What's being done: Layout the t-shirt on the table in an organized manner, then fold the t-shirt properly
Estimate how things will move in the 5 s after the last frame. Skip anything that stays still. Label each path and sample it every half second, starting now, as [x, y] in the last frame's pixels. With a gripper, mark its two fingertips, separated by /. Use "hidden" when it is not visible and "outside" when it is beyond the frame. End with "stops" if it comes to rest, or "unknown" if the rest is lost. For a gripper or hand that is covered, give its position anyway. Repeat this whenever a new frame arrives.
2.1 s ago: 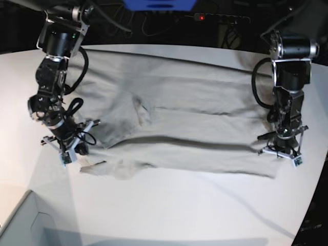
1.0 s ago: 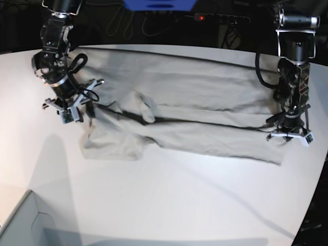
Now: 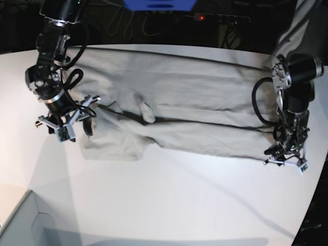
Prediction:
grey t-shirt: [173, 105] [176, 105] [180, 104] [180, 104] [180, 104] [180, 104] [180, 104] [180, 104] [181, 105] [181, 109] [182, 112]
robot's left gripper: [290, 151]/[282, 157] [286, 137]/[279, 141] [287, 134]/[286, 134] [287, 133]/[286, 133] [290, 131]/[285, 134] [306, 127]/[292, 138] [297, 135]/[283, 146] [292, 137]/[290, 138] [291, 137]/[291, 138] [291, 143]/[291, 143] [300, 171]/[299, 172]
robot's right gripper: [90, 134]/[76, 139] [90, 134]/[76, 140] [95, 142]/[81, 147] [113, 154]/[101, 157] [104, 151]/[91, 154] [106, 145]/[94, 147] [107, 143]/[94, 146] [105, 142]/[93, 144] [109, 141]/[98, 143] [109, 151]/[109, 151] [100, 180]/[99, 180]

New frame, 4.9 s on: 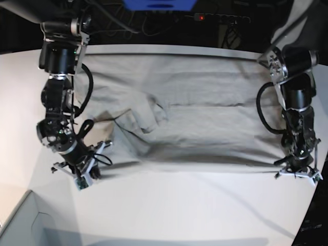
grey t-shirt: [182, 113] [183, 107] [185, 101] [187, 96] [187, 94] [187, 92] [187, 90] [188, 88] stops
robot's left gripper: [299, 169]/[298, 170] [297, 158]/[296, 159] [307, 152]/[306, 152] [306, 123]/[305, 124] [306, 112]/[305, 112] [309, 112]/[308, 112] [316, 122]/[315, 123] [315, 122]/[314, 122] [308, 99]/[307, 100] [318, 95]/[305, 102] [322, 90]/[308, 99]
robot's right gripper: [99, 175]/[98, 175] [108, 170]/[108, 170] [110, 125]/[109, 126] [106, 92]/[105, 92] [111, 75]/[110, 75] [110, 76]/[110, 76] [102, 80]/[101, 80] [106, 68]/[105, 69] [106, 70]/[105, 70] [106, 70]/[104, 71] [105, 77]/[91, 82]

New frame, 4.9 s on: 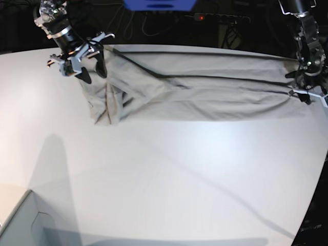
robot's left gripper: [324, 93]/[310, 101] [318, 91]/[306, 100] stops
robot's right gripper: [105, 75]/[92, 80] [105, 102]/[88, 109] [136, 100]/[120, 110] [108, 113]/[107, 113] [79, 115]/[78, 115] [81, 85]/[80, 85] [85, 101]/[66, 107] [107, 120]/[92, 132] [103, 103]/[88, 115] [88, 109]/[87, 109] [94, 116]/[87, 120]

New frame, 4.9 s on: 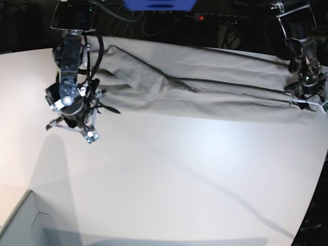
grey t-shirt: [192, 81] [191, 83] [191, 85] [191, 87] [191, 87] [190, 91] [188, 100] [183, 101] [182, 100] [180, 100] [166, 100]
robot's left gripper: [317, 93]/[305, 102] [317, 93]/[305, 102] [317, 93]/[304, 102] [317, 93]/[304, 102] [317, 94]/[304, 102] [317, 94]/[304, 103] [304, 98]/[291, 108] [305, 97]/[293, 106] [297, 100]/[295, 101] [297, 104]/[296, 105] [248, 121]/[246, 122]
robot's right gripper: [83, 119]/[82, 119] [108, 102]/[95, 112] [94, 111]/[86, 116] [69, 113]/[64, 116] [89, 108]/[73, 116] [110, 89]/[95, 96] [100, 96]/[85, 101] [87, 99]/[72, 103] stops

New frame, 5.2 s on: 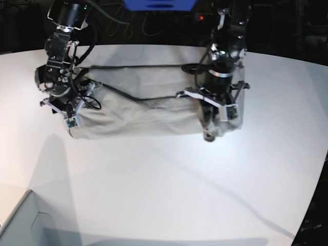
grey t-shirt: [156, 100] [152, 100] [149, 100] [148, 100] [148, 101] [147, 101] [142, 100] [138, 99] [140, 100] [140, 100] [148, 103]
robot's left gripper: [212, 117]/[209, 117] [172, 113]/[169, 113] [157, 121]/[155, 121] [157, 121]/[144, 120] [199, 121]/[185, 121] [153, 99]/[140, 96] [195, 117]/[181, 115] [248, 99]/[232, 107] [247, 101]/[231, 109] [247, 105]/[231, 114] [248, 101]/[232, 109]
robot's right gripper: [89, 100]/[73, 104] [89, 100]/[74, 104] [89, 100]/[73, 104] [88, 101]/[73, 106] [88, 102]/[73, 106] [88, 103]/[73, 107] [79, 102]/[63, 106] [68, 109]/[49, 111] [74, 104]/[56, 106] [73, 104]/[71, 104] [80, 113]/[77, 114]

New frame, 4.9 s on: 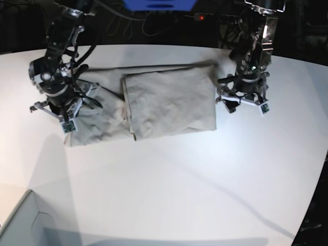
grey t-shirt: [143, 103] [164, 103] [177, 103] [186, 103] [186, 101] [187, 100] stops
robot's left gripper: [247, 101]/[231, 109] [248, 101]/[233, 110] [249, 101]/[233, 109] [252, 100]/[236, 108] [261, 91]/[245, 98] [282, 82]/[267, 91] [282, 82]/[267, 91] [282, 82]/[268, 91] [283, 82]/[268, 91] [291, 88]/[276, 98] [288, 90]/[274, 100]
robot's right gripper: [76, 114]/[73, 115] [147, 110]/[145, 112] [197, 108]/[195, 111] [213, 105]/[212, 108] [213, 101]/[212, 103] [225, 105]/[215, 126] [163, 110]/[163, 110] [169, 101]/[169, 101] [207, 75]/[207, 76] [186, 84]/[186, 85] [195, 73]/[194, 74]

